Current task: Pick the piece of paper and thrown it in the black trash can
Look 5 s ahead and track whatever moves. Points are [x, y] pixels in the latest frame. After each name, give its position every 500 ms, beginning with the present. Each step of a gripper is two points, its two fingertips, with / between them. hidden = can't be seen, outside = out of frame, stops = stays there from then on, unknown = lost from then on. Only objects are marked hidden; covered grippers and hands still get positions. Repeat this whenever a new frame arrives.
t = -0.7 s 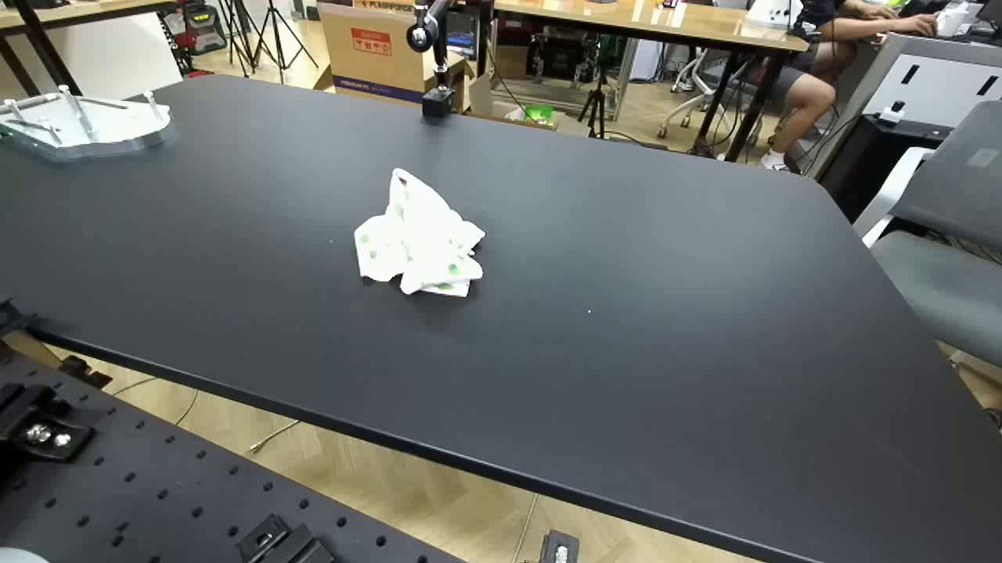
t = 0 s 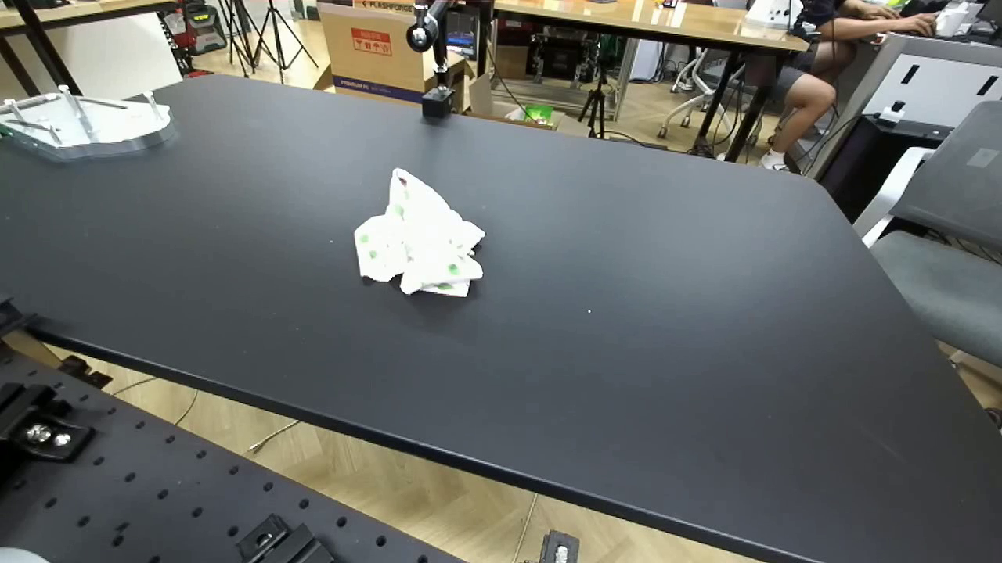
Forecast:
crumpled white patterned paper: [418, 238] [418, 238] [418, 238] [418, 238] [418, 238] [418, 240] [418, 242] [418, 244] [418, 244] [402, 168] [438, 34]
black two-finger robot gripper: outside outside outside [350, 55]/[424, 39] [386, 90]/[462, 76] [389, 128]/[454, 119] [393, 166]/[446, 163] [398, 196]/[436, 196] [407, 192]/[416, 192] [413, 114]/[420, 113] outside

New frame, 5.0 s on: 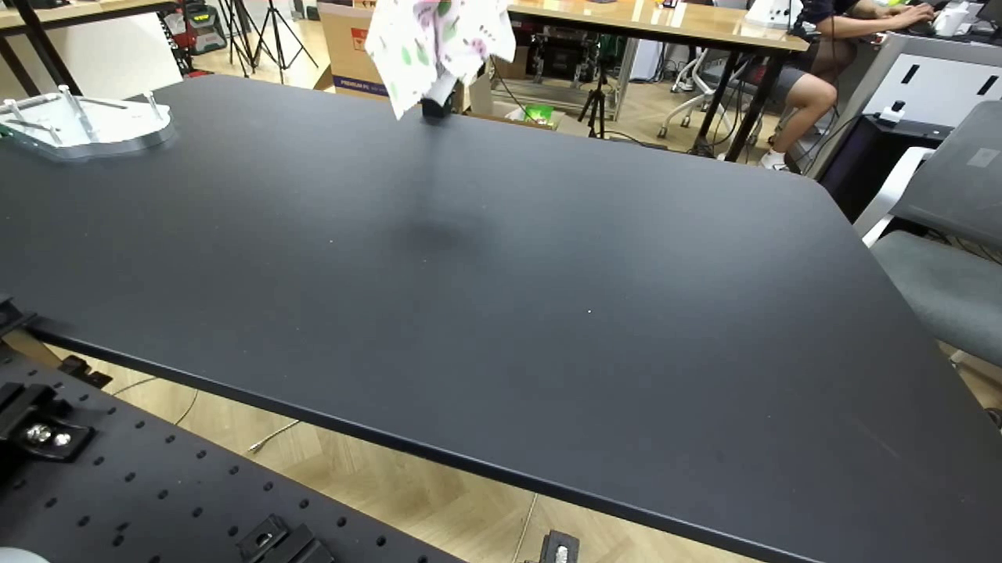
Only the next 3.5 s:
crumpled white patterned paper: [438, 34] [457, 16] [456, 7] [442, 13] [445, 17] stops

